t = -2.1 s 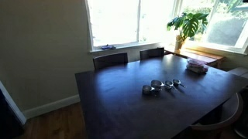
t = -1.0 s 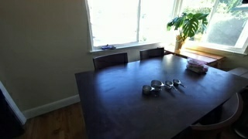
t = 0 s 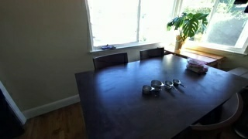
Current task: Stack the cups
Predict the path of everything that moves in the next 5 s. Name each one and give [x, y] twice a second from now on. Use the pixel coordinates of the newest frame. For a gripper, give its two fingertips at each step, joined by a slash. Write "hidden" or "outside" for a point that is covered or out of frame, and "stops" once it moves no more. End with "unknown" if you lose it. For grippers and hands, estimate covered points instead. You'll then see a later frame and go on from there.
gripper: outside/[240, 2] outside/[240, 2] [232, 11]/[221, 4] [199, 20]/[187, 16] [186, 30]/[175, 30] [185, 33]/[174, 34] [185, 36]/[174, 37] [180, 46]/[171, 48] [172, 56]/[164, 59] [171, 59]/[162, 62] [170, 63]/[162, 66]

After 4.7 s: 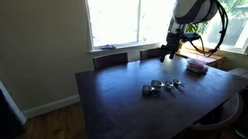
large metal measuring cup: [157, 85] [157, 85] [157, 85] [157, 85] [157, 85] hidden [157, 85] [157, 85] [156, 83] [155, 79] [155, 78]
gripper: [170, 59]/[162, 62] [169, 69]/[162, 73] [168, 80]/[163, 86] [166, 82]/[162, 88] [161, 86]/[159, 93] [153, 87]/[152, 95] [146, 89]/[147, 95] [146, 89]/[146, 96] [144, 90]/[144, 94] [146, 90]/[146, 91] [148, 87]/[148, 88]

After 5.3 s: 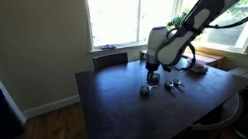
gripper: [149, 83]/[149, 84] [152, 79]/[151, 83] [150, 79]/[147, 86] [149, 87]/[147, 93] [145, 89]/[144, 95] [144, 91]/[143, 95] [144, 92]/[144, 93] [145, 92]/[144, 92] [146, 89]/[146, 90] [148, 90]/[147, 92] [148, 87]/[147, 93]

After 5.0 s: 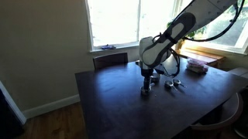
medium metal measuring cup: [146, 90] [146, 90] [146, 90] [145, 89] [144, 88] [143, 89] [143, 88] [143, 84] [145, 77] [148, 70] [151, 66]
gripper: [148, 87]/[147, 93] [147, 89]/[147, 96] [145, 92]/[145, 97] [144, 93]/[144, 95] [144, 93]/[144, 93] [143, 93]/[143, 93] [141, 93]/[141, 93] [141, 88]/[141, 88] [142, 78]/[142, 78] [145, 71]/[145, 71] [149, 69]/[148, 69]

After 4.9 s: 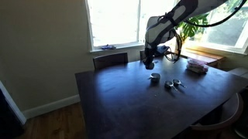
medium metal measuring cup: [150, 66] [154, 66] [154, 66] [156, 69] [157, 71] [157, 73] [157, 74] [157, 76] [155, 77] [152, 80] [152, 80]
gripper: [148, 69]/[147, 69] [150, 69]/[150, 69] [150, 69]/[150, 70] [153, 71]/[152, 71] [154, 73]/[154, 73] [154, 76]/[153, 76] [155, 77]/[155, 77] [157, 76]/[154, 78] [160, 76]/[154, 79] [162, 78]/[157, 81] [163, 78]/[158, 82]

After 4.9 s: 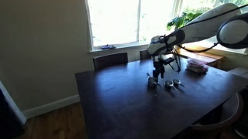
gripper: [163, 78]/[158, 82] [165, 78]/[162, 82] [167, 78]/[165, 82] [165, 74]/[163, 79] [165, 73]/[163, 78] [168, 76]/[168, 82] [171, 80]/[173, 86] [169, 78]/[171, 85] [167, 76]/[169, 83] [163, 75]/[165, 81] [162, 75]/[164, 80]

